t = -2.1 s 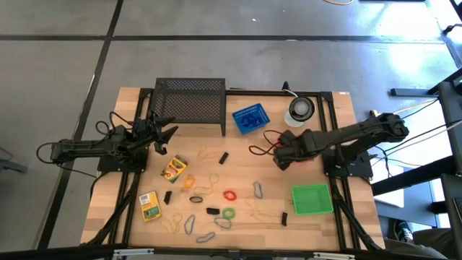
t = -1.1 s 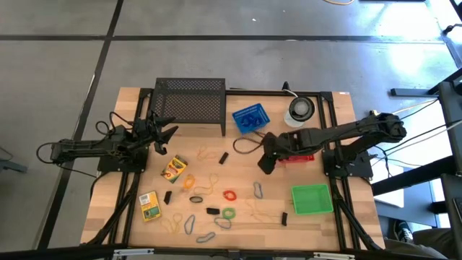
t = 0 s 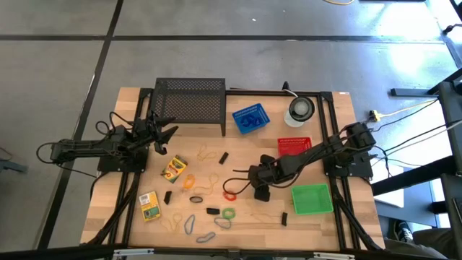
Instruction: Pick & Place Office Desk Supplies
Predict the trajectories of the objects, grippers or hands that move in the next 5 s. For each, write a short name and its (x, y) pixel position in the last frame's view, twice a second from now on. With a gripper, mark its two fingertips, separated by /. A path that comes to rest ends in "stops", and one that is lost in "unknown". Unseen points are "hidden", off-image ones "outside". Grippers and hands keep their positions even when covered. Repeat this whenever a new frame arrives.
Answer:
robot's right gripper: (256, 185)/(258, 176) (257, 184)/(257, 180) (251, 176)/(251, 176) (238, 140)/(238, 139) (237, 137)/(237, 136) (275, 140)/(276, 139) (287, 145)/(287, 145) (297, 146)/(297, 146) (294, 147)/(300, 145) (278, 148)/(287, 143) (239, 158)/(243, 149)

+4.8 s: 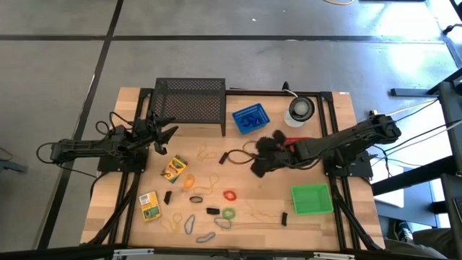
black fabric hair tie: (224, 158) (224, 158) (224, 158) (222, 158) (220, 158) (221, 156) (227, 151) (241, 147) (256, 152) hidden hidden
robot's right gripper: (252, 153)/(257, 145) (228, 162)/(230, 152) (226, 161)/(226, 152) (221, 161)/(221, 152) (218, 161)/(218, 153) (221, 161)/(221, 160) (225, 148)/(225, 148) (238, 149)/(238, 148) (262, 152)/(262, 152) (285, 157)/(286, 157) (290, 156)/(293, 155)

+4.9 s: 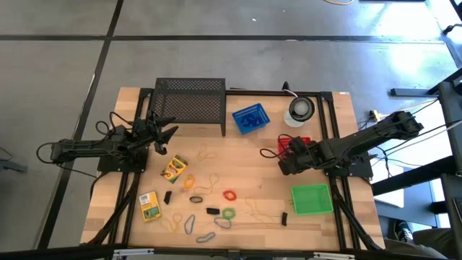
robot's right gripper: (288, 157)/(290, 156) (291, 154)/(296, 151) (288, 154)/(295, 151) (264, 150)/(269, 144) (247, 155)/(250, 148) (238, 177)/(239, 169) (230, 188)/(229, 180) (230, 193)/(228, 185) (231, 181)/(229, 174) (239, 176)/(237, 168) (233, 185)/(233, 178)

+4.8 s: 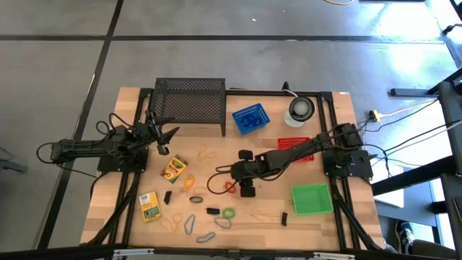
red coil hair tie: (230, 187) hidden hidden hidden (221, 170) (223, 153) (247, 126) (253, 116) (250, 117) (247, 119) (246, 119)
robot's right gripper: (237, 181)/(236, 173) (231, 186)/(231, 179) (231, 181)/(230, 175) (232, 179)/(232, 178) (217, 164)/(217, 164) (213, 158)/(214, 157) (249, 125)/(250, 124) (255, 113)/(256, 113) (251, 115)/(253, 113) (247, 118)/(255, 113) (244, 122)/(250, 116)

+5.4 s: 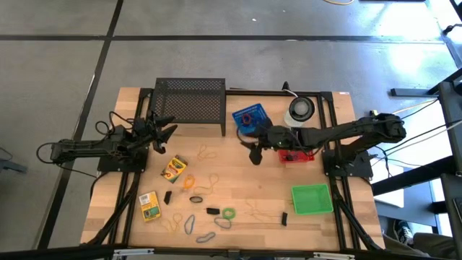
orange coil hair tie: (189, 181) (189, 182) (189, 182) (188, 183) (201, 181) (215, 178) (225, 173) (230, 165) (236, 156) (239, 153) (240, 153)
robot's left gripper: (176, 117)/(178, 125) (188, 133)/(189, 142) (200, 160)/(200, 169) (187, 177)/(188, 185) (187, 176)/(188, 183) (205, 174)/(205, 175) (229, 172)/(229, 174) (233, 162)/(233, 163) (240, 151)/(240, 152) stops
robot's right gripper: (241, 143)/(244, 135) (241, 149)/(243, 140) (241, 149)/(244, 141) (242, 149)/(244, 141) (242, 149)/(244, 141) (242, 149)/(244, 141) (241, 149)/(244, 141) (237, 159)/(238, 150) (237, 169)/(236, 158) (235, 165)/(235, 155) (234, 161)/(234, 156)

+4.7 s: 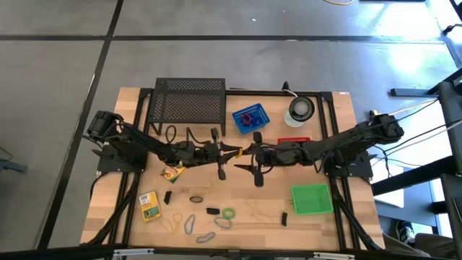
orange coil hair tie: (240, 152) (240, 154) (242, 142) (250, 121) hidden hidden hidden hidden hidden hidden hidden
robot's left gripper: (243, 149)/(243, 151) (243, 152)/(243, 153) (238, 146)/(241, 154) (228, 143)/(232, 150) (228, 144)/(232, 152) (226, 149)/(230, 157) (203, 155)/(207, 162) (184, 154)/(184, 161) (187, 155)/(186, 162) (187, 157)/(185, 164) (191, 155)/(190, 159)
robot's right gripper: (234, 164)/(234, 154) (234, 159)/(234, 158) (239, 149)/(239, 149) (251, 122)/(252, 121) (253, 119)/(254, 118) (250, 120)/(255, 117) (245, 122)/(252, 116) (242, 127)/(248, 121) stops

